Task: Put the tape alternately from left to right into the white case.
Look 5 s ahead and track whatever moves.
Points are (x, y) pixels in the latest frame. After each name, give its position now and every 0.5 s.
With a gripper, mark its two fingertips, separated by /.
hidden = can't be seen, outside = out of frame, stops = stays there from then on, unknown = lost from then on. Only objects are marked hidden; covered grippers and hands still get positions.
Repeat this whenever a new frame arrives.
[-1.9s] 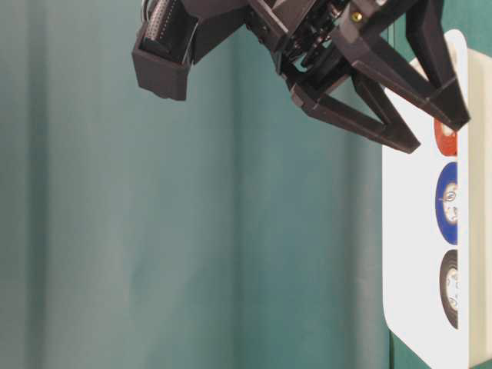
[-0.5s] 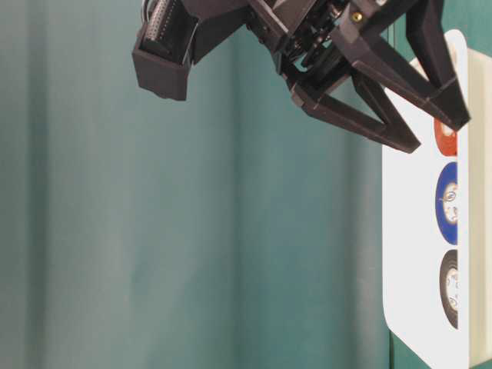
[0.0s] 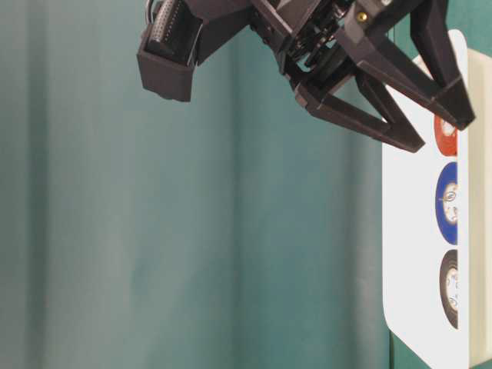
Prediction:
yellow tape roll: hidden hidden hidden hidden hidden (417, 352) (387, 326) (373, 298) (384, 280) (397, 274) (411, 271)
right gripper: (420, 148)/(468, 124) (420, 148)/(468, 124) (420, 148)/(468, 124) (420, 148)/(468, 124) (420, 148)/(468, 124) (427, 147)/(476, 123) (432, 146)/(482, 122) stops
left gripper: outside outside outside outside outside (388, 340)/(402, 351) (365, 321)/(375, 324) (357, 298)/(365, 296) (369, 281)/(378, 279) (367, 284)/(380, 281) (361, 291)/(380, 288)

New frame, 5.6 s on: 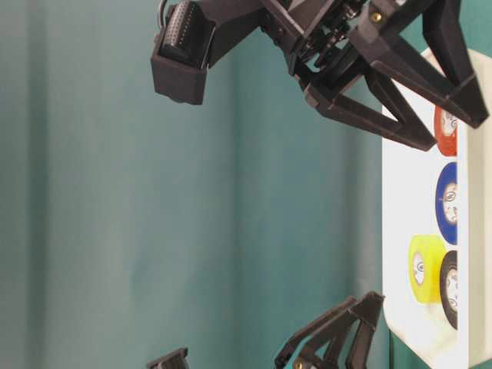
right gripper: (432, 146)/(482, 122) (435, 143)/(485, 119) (437, 140)/(488, 115) (459, 126)/(490, 83) (484, 88)/(490, 34) outside outside outside outside outside outside
left gripper: (354, 300)/(379, 295) (365, 308)/(394, 314) (376, 316)/(410, 333) (382, 320)/(417, 340) (383, 320)/(418, 341) (384, 321)/(420, 344) (386, 322)/(424, 348) (387, 322)/(425, 349) stops

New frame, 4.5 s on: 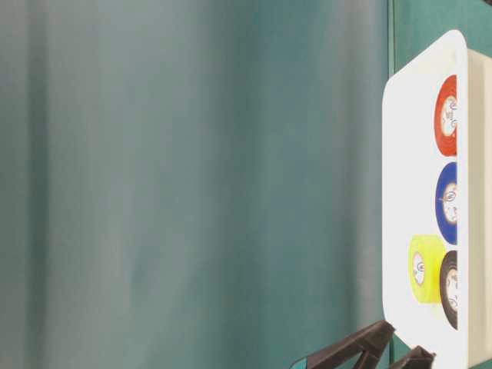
white tape roll: hidden hidden hidden hidden (464, 141) (435, 143) (406, 141) (393, 134) (394, 129) (417, 136) (425, 138)
right gripper: outside outside outside (490, 28)/(490, 20) (452, 129)/(468, 122) (402, 150)/(424, 149) (381, 142)/(397, 143) (371, 133)/(386, 135) (375, 127)/(388, 129) (380, 129)/(392, 132) (372, 120)/(390, 122)
left gripper: (390, 324)/(427, 351) (390, 324)/(427, 351) (390, 324)/(427, 351) (391, 325)/(429, 351) (400, 334)/(439, 362) (405, 339)/(444, 367) (407, 340)/(445, 367) (407, 340)/(445, 367) (407, 341)/(446, 367) (406, 341)/(444, 367) (402, 342)/(439, 367)

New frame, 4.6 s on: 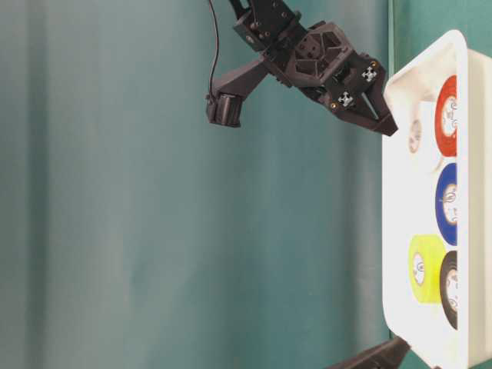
right gripper: (382, 130)/(394, 132) (369, 117)/(389, 118) (360, 104)/(387, 105) (364, 96)/(392, 93) (367, 88)/(396, 81) (370, 83)/(399, 74) (371, 83)/(400, 74) (374, 80)/(404, 71) (377, 78)/(407, 68) stops
left gripper: (405, 341)/(443, 367) (400, 342)/(438, 367) (398, 337)/(436, 362) (405, 307)/(445, 330) (411, 277)/(454, 297) (426, 229)/(465, 237) (457, 143)/(484, 133) (483, 59)/(490, 41) (490, 15)/(490, 4) (490, 0)/(490, 0) outside

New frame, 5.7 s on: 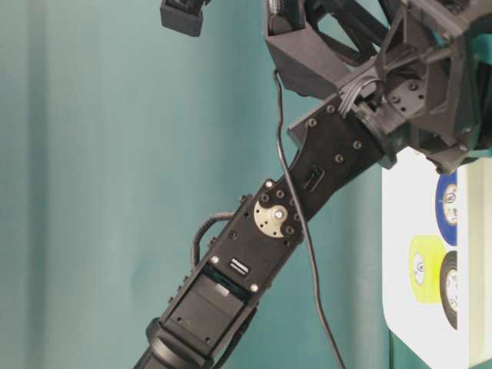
teal tape roll: hidden hidden hidden hidden hidden (489, 105) (464, 126) (421, 161) (385, 191) (390, 200) (402, 207)
right gripper: (381, 75)/(411, 65) (381, 75)/(411, 65) (381, 75)/(411, 65) (381, 75)/(411, 65) (381, 75)/(411, 65) (383, 72)/(414, 61) (386, 69)/(418, 56) (389, 66)/(422, 53) stops
left gripper: outside outside outside (490, 0)/(490, 0) (490, 9)/(490, 3) (480, 84)/(486, 72) (448, 151)/(456, 137) (407, 185)/(414, 170) (372, 214)/(377, 199) (372, 221)/(378, 206) (377, 224)/(383, 211)

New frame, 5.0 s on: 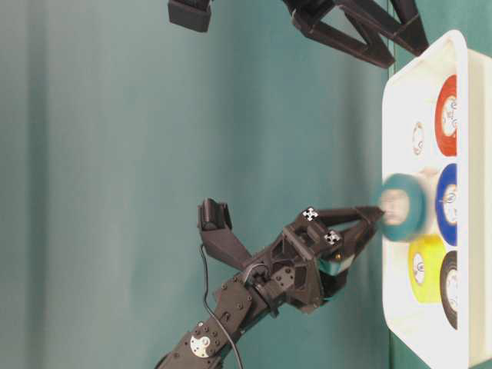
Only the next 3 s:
teal tape roll: (402, 208) (421, 205) stops
right gripper: (391, 65)/(424, 52) (391, 65)/(423, 52) (391, 65)/(423, 52) (391, 65)/(424, 52) (392, 59)/(427, 44) (387, 38)/(424, 22) (381, 18)/(421, 0)
left gripper: (377, 224)/(383, 211) (377, 229)/(388, 202) (380, 239)/(395, 220) (401, 254)/(422, 248) (425, 272)/(462, 280) (417, 299)/(452, 313) (409, 325)/(443, 346)

